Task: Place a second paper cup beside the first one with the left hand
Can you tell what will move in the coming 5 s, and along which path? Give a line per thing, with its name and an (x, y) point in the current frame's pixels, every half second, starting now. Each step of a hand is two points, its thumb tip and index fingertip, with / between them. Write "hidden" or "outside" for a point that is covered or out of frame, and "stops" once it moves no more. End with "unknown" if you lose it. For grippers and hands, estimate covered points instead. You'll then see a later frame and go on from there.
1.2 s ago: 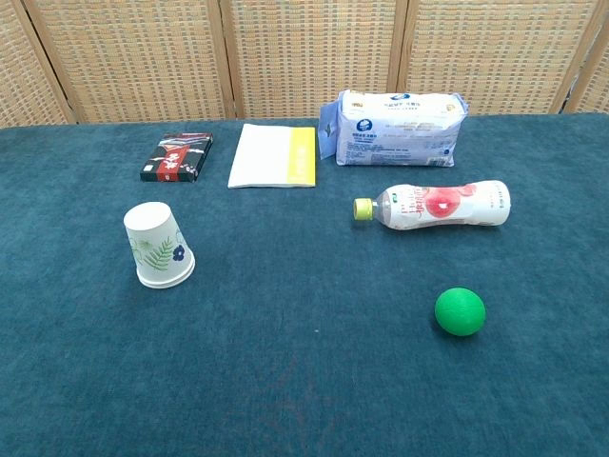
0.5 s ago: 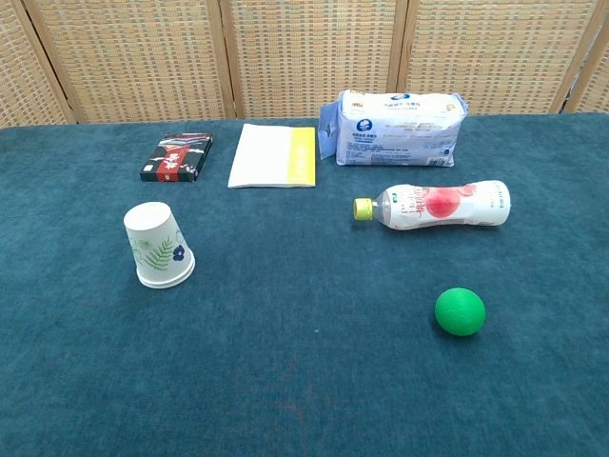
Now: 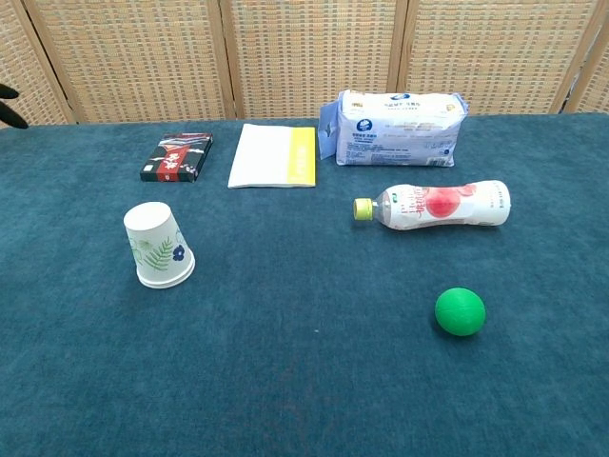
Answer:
paper cup with fern print: (158, 244) (158, 244) (158, 244) (158, 244) (158, 242) (154, 229) (140, 199) (115, 174) (76, 178) (85, 229) (101, 243)
left robot hand: (0, 195)/(27, 127) (99, 225)/(143, 159) (128, 233)/(161, 180) (133, 238)/(158, 195) (136, 237)/(156, 200) (133, 220)/(153, 187) (115, 188)/(138, 152) (84, 162)/(108, 125) (45, 167)/(68, 131) (50, 206)/(77, 154) (54, 201)/(88, 120)

